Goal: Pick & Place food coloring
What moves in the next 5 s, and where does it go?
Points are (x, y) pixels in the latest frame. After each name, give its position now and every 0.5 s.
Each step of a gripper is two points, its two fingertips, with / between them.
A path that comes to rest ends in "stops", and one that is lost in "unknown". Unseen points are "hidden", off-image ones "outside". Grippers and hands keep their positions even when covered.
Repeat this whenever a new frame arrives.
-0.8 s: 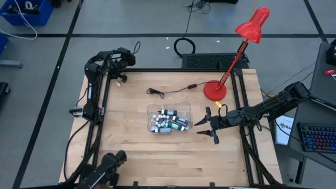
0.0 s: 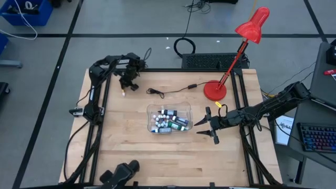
robot's left gripper: (123, 89)/(123, 90) (131, 78)/(131, 78) (119, 93)/(126, 95) (118, 96)/(126, 98) (120, 95)/(127, 96) (124, 96)/(125, 97) (133, 97)/(134, 98) (156, 111)/(156, 113) (168, 117)/(168, 119) (169, 117)/(169, 119) (167, 117)/(167, 122)
robot's right gripper: (195, 132)/(194, 126) (195, 132)/(194, 126) (196, 133)/(194, 126) (196, 134)/(194, 127) (196, 134)/(194, 127) (196, 134)/(194, 127) (194, 128)/(194, 121) (180, 120)/(180, 113) (169, 119)/(169, 113) (169, 120)/(168, 114) (170, 121)/(170, 120)

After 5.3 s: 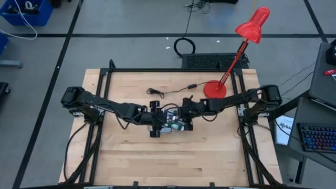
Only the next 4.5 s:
robot's left gripper: (166, 115)/(166, 123) (162, 115)/(163, 121) (162, 115)/(162, 122) (145, 111)/(146, 118) (132, 110)/(132, 117) (129, 111)/(128, 118) stops
robot's right gripper: (175, 118)/(175, 116) (178, 120)/(178, 119) (177, 125)/(177, 117) (195, 112)/(195, 104) (211, 109)/(212, 101) (211, 113)/(212, 105) stops

